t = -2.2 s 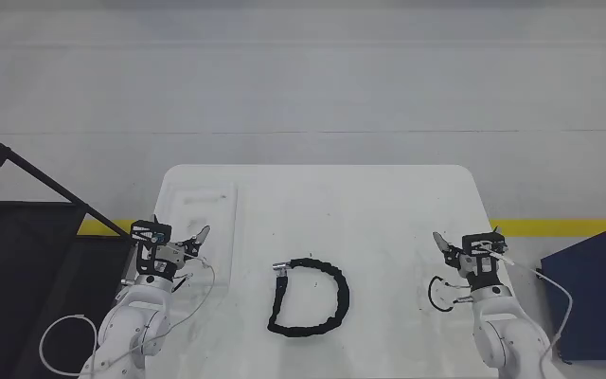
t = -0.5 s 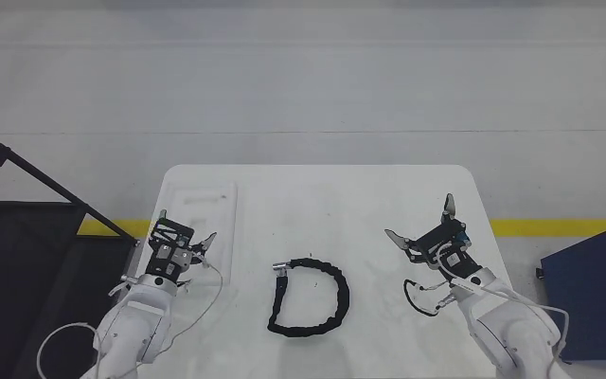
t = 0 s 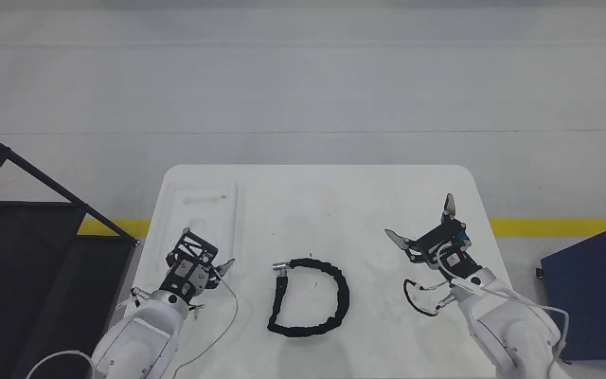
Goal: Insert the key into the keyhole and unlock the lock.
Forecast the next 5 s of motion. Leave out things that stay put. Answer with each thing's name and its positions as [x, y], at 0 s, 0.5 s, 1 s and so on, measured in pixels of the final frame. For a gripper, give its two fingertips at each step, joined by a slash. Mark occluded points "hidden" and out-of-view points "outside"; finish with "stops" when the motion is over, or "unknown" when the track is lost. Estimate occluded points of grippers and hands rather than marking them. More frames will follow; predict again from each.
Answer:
robot's left gripper: [183, 230]/[236, 262] [181, 246]/[229, 280] [187, 245]/[235, 270] [187, 243]/[233, 269] [195, 239]/[238, 274] [208, 247]/[243, 273] [188, 259]/[225, 284] [190, 261]/[226, 280] [198, 262]/[222, 275] [198, 265]/[217, 274] [199, 263]/[217, 273]

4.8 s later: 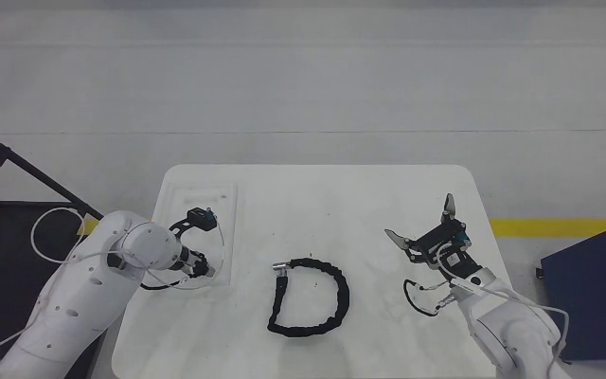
key with black head: hidden [206, 267] [201, 264] [187, 254] [188, 255] [223, 281] [221, 273] [207, 257] stops
robot's left gripper: [199, 265]/[217, 275] [201, 264]/[215, 272] [205, 271]/[205, 272] [186, 256]/[186, 256] [190, 261]/[191, 262] [226, 285]/[226, 285] [222, 275]/[222, 275] [213, 258]/[213, 259] stops
robot's right gripper: [383, 232]/[442, 194] [383, 232]/[442, 194] [383, 232]/[442, 194] [383, 232]/[442, 194] [383, 233]/[442, 194] [383, 232]/[442, 194] [383, 232]/[442, 194] [383, 232]/[442, 193] [350, 222]/[400, 160] [288, 281]/[294, 206] [284, 309]/[284, 241]

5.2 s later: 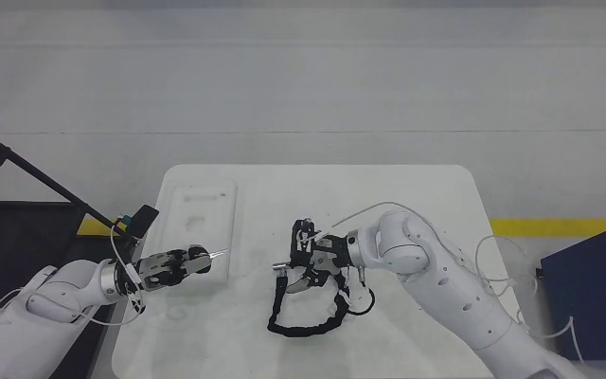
black chain lock: [309, 297] [309, 297] [309, 297] [309, 297] [309, 297] [309, 297] [309, 296] [310, 294] [306, 298] [298, 304] [296, 294]
robot's right gripper: [289, 293]/[295, 234] [296, 288]/[304, 235] [301, 289]/[311, 237] [306, 300]/[315, 249] [298, 282]/[309, 238] [298, 281]/[306, 243] [298, 276]/[303, 252] [299, 262]/[300, 261] [287, 266]/[287, 265] [279, 278]/[279, 277] [294, 264]/[294, 263]

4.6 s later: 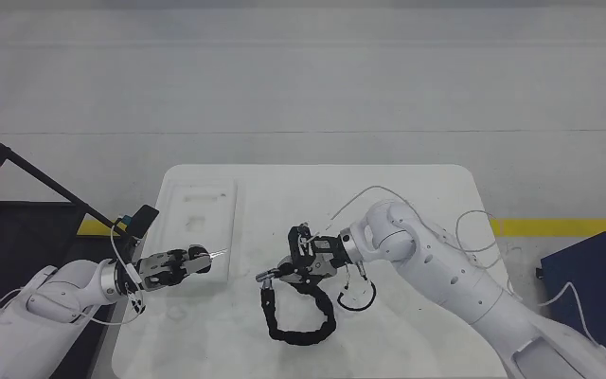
black chain lock: [296, 305] [296, 292] [296, 289] [296, 293] [299, 298] [304, 300] [303, 299] [295, 292] [288, 288] stops
key with black head: [207, 257] [207, 257] [207, 257] [207, 257] [207, 257] [222, 262] [246, 271] [243, 266] [238, 268] [234, 269] [236, 264]
robot's left gripper: [213, 258]/[213, 259] [213, 258]/[213, 259] [213, 258]/[213, 259] [213, 258]/[213, 259] [213, 258]/[213, 259] [227, 262]/[226, 263] [257, 277]/[257, 277] [248, 268]/[248, 268] [241, 267]/[241, 267] [239, 273]/[239, 274] [241, 266]/[241, 266]
robot's right gripper: [280, 276]/[280, 275] [295, 261]/[295, 260] [295, 262]/[295, 261] [293, 266]/[293, 265] [302, 272]/[302, 271] [305, 273]/[304, 272] [303, 274]/[303, 273] [294, 267]/[293, 266] [284, 260]/[284, 259] stops

